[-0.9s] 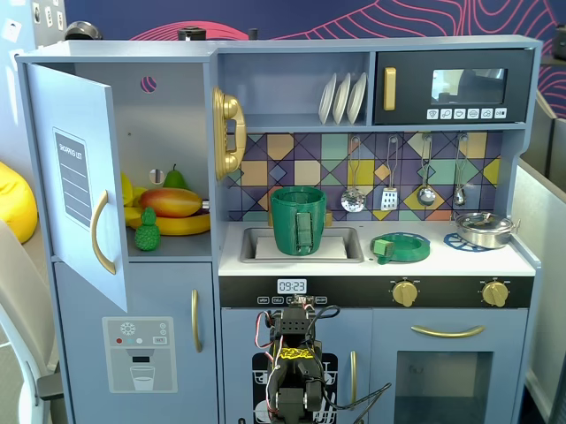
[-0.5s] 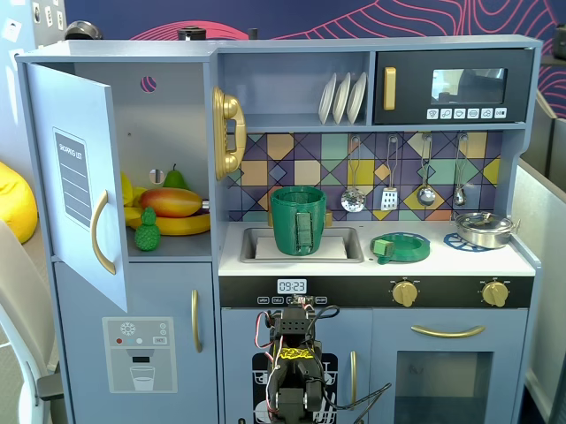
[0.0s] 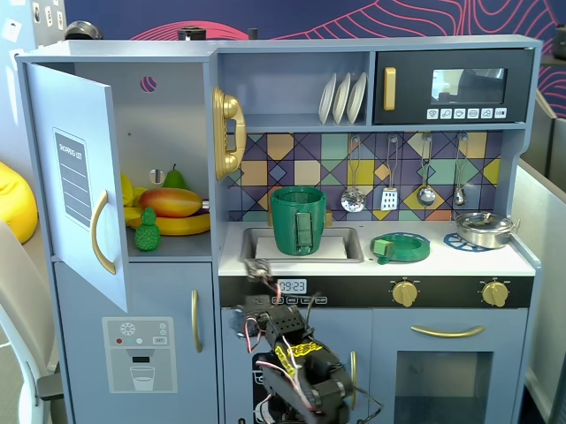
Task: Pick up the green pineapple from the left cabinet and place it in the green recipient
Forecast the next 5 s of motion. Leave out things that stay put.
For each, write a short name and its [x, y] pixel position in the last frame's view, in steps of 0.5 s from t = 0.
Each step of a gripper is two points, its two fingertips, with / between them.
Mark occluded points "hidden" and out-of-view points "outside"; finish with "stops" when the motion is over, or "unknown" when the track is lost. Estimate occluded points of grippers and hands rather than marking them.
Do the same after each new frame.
green toy pineapple: [147, 231] [147, 231] [147, 231] [147, 231] [147, 231] [147, 231] [147, 231] [150, 229] [158, 223] [205, 215] [264, 197]
gripper: [249, 320]/[249, 320] [191, 260]/[189, 260] [175, 231]/[143, 241] [176, 225]/[135, 235] [170, 225]/[130, 236] [162, 222]/[123, 233] [155, 219]/[118, 231] [151, 220]/[144, 223] [154, 215]/[146, 220] [205, 208]/[197, 213] [273, 184]/[265, 186]

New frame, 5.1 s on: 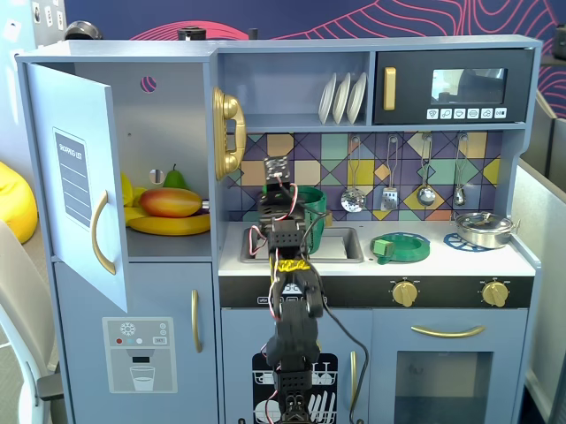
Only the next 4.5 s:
gripper: [282, 178]/[274, 179] [301, 163]/[293, 164] [309, 166]/[284, 165] [309, 169]/[278, 168] [305, 254]/[273, 251] [301, 353]/[275, 347] [300, 386]/[280, 378] [301, 393]/[281, 389] [305, 387]/[285, 385] [305, 388]/[285, 386]

